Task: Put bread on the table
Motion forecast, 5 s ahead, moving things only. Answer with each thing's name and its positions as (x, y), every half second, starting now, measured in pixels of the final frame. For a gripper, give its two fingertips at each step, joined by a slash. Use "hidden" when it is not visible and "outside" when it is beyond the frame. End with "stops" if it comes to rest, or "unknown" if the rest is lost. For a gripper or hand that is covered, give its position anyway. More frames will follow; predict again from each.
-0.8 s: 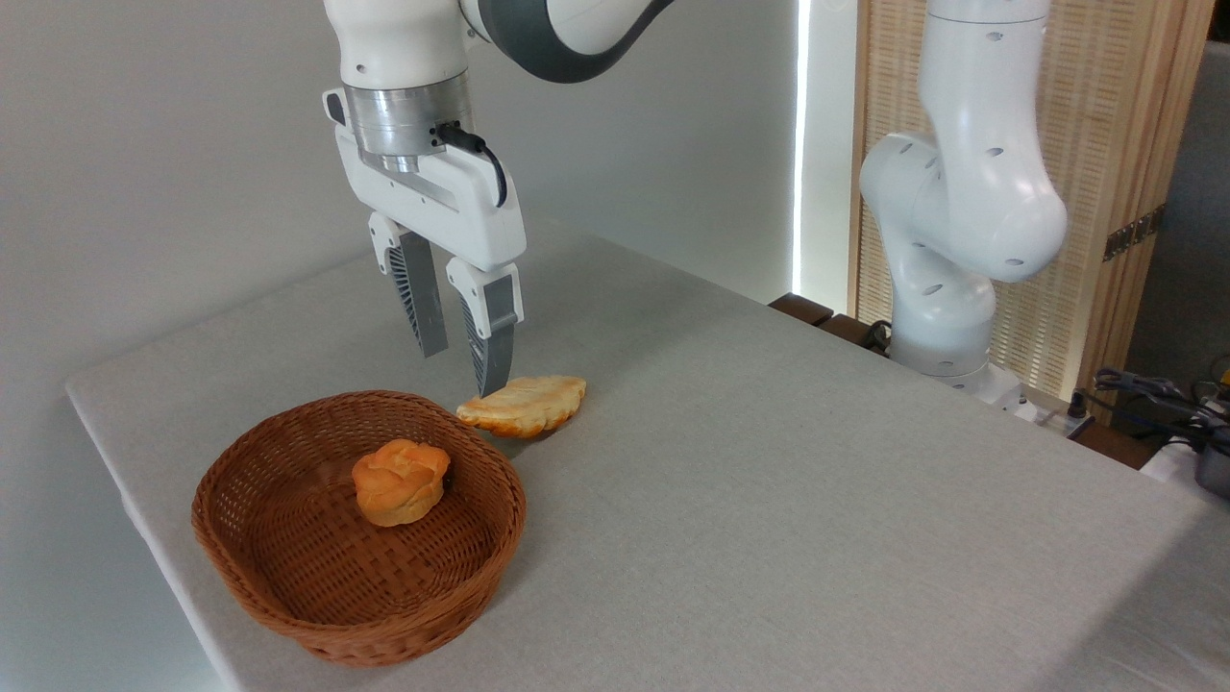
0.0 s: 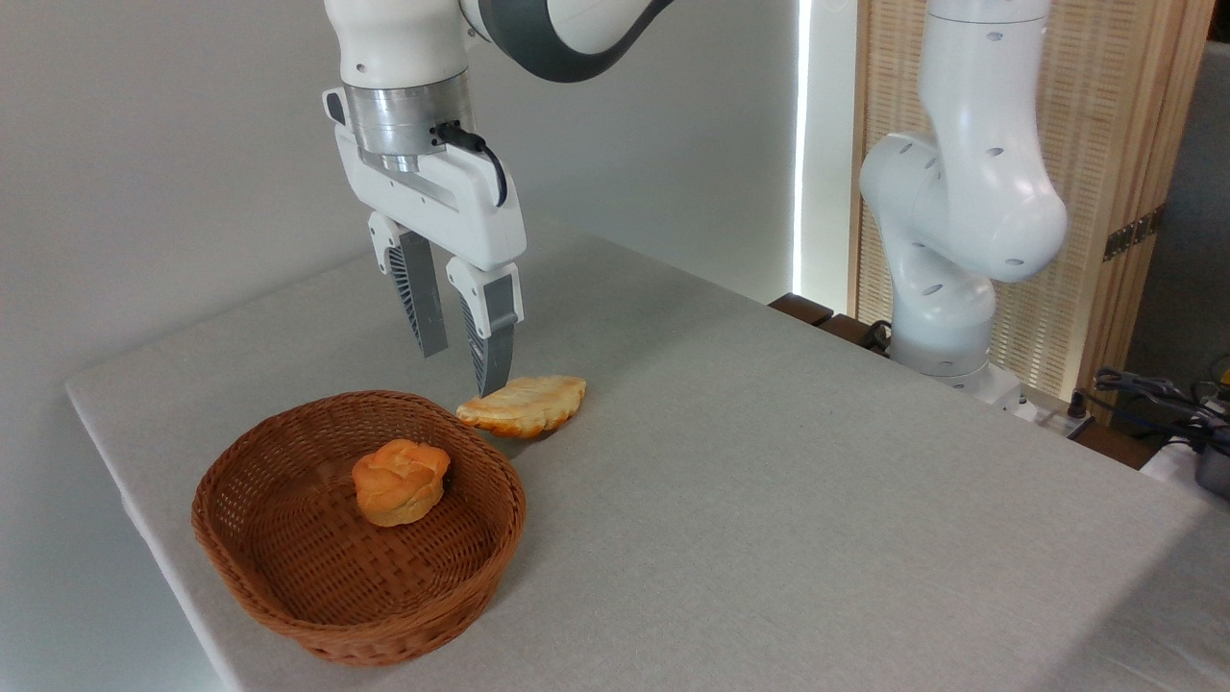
robot gripper: (434, 354)/(490, 392) (436, 355)/(495, 395) (436, 355)/(496, 394) (436, 354)/(496, 392) (402, 379)/(459, 421) (365, 429)/(413, 475) (368, 442)/(413, 487) (372, 456)/(413, 499) (375, 469)/(413, 511) (380, 475)/(408, 503) (375, 471)/(398, 494)

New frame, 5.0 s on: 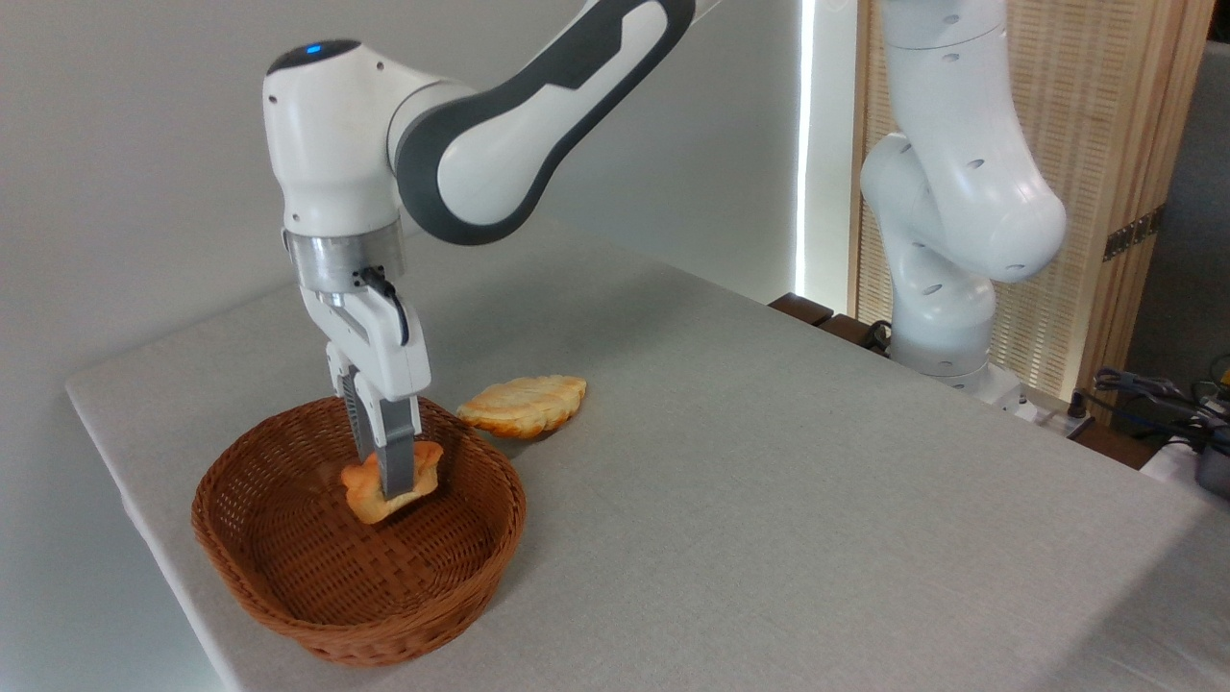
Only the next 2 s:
round orange bread roll: (390, 479) (402, 444) (527, 409) (569, 425) (603, 438)
robot gripper: (375, 471)/(398, 494) (382, 431)/(413, 457) (509, 394)/(546, 421) (530, 400)/(579, 432) (546, 406)/(605, 440)

